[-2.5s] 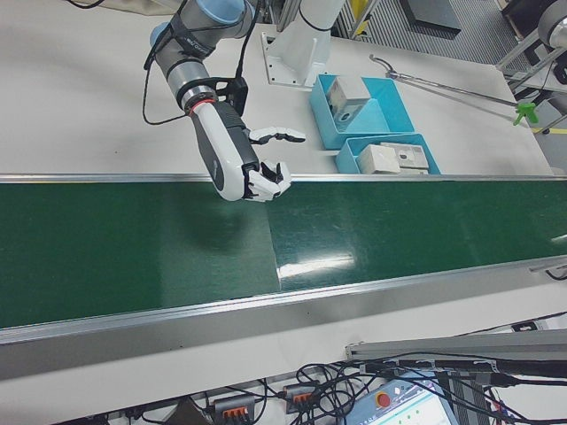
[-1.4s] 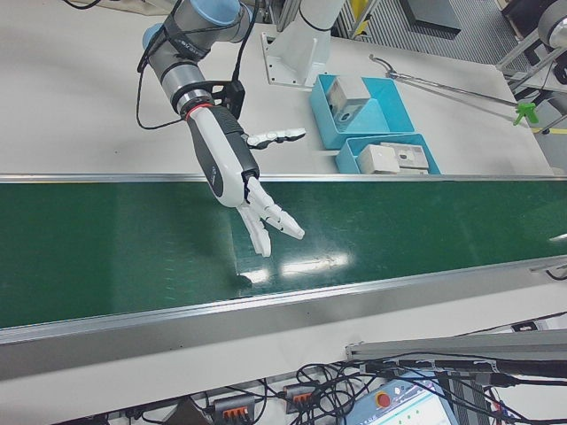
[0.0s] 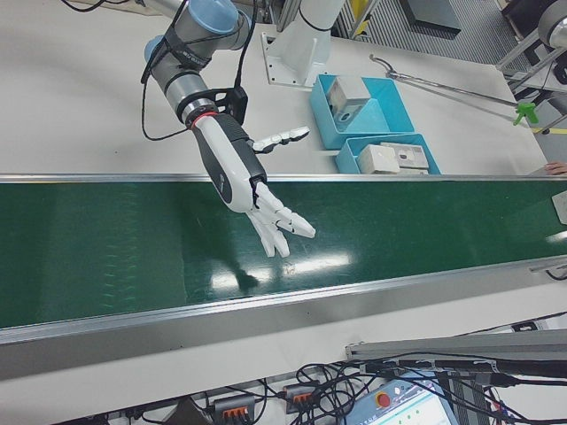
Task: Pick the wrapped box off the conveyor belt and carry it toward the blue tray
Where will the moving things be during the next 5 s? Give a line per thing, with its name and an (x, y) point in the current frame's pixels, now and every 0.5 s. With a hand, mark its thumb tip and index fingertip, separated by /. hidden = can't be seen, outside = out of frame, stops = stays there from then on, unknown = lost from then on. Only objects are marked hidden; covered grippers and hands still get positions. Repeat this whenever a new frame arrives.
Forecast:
white wrapped box: (565, 205) (565, 204) (565, 203) (565, 202) (560, 201) (554, 200) (548, 200) (537, 201) (527, 201) (516, 202) (505, 202)
white robot hand: (309, 129)/(315, 234) (313, 136)/(320, 236) (317, 137)/(325, 235) (319, 135)/(329, 233) (321, 135)/(331, 232) (324, 136)/(335, 233) stops

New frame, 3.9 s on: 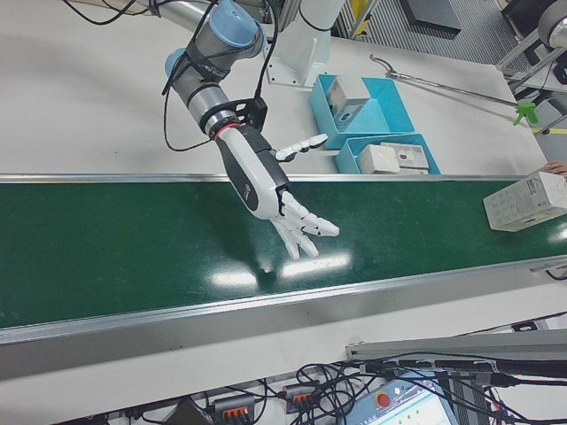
white wrapped box: (530, 201) (519, 202) (508, 202) (498, 203) (490, 203) (480, 203) (470, 204) (455, 204) (441, 204) (427, 205) (416, 205)
white robot hand: (327, 136)/(338, 232) (327, 136)/(338, 232) (327, 136)/(338, 233) (327, 135)/(338, 233) (327, 135)/(338, 234) (331, 145)/(340, 235) (335, 156)/(341, 237) (341, 156)/(348, 240) (349, 156)/(355, 243) (356, 156)/(364, 246) (369, 159)/(378, 243)

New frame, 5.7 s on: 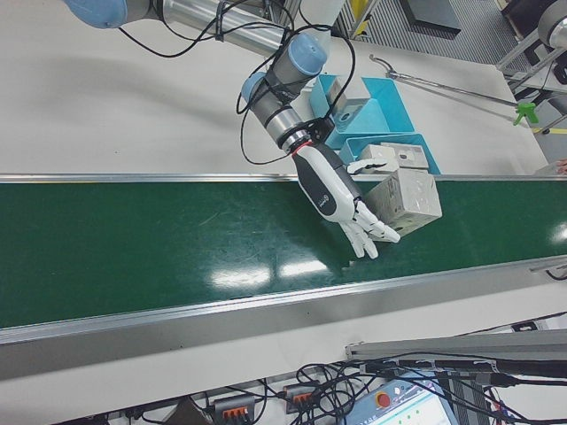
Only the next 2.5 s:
white wrapped box: (401, 205) (397, 192) (392, 180) (406, 164) (421, 147) (431, 136)
white robot hand: (387, 162)/(399, 239) (381, 159)/(399, 223) (376, 155)/(399, 207) (391, 141)/(413, 189) (407, 126)/(429, 171) (418, 116)/(439, 159)

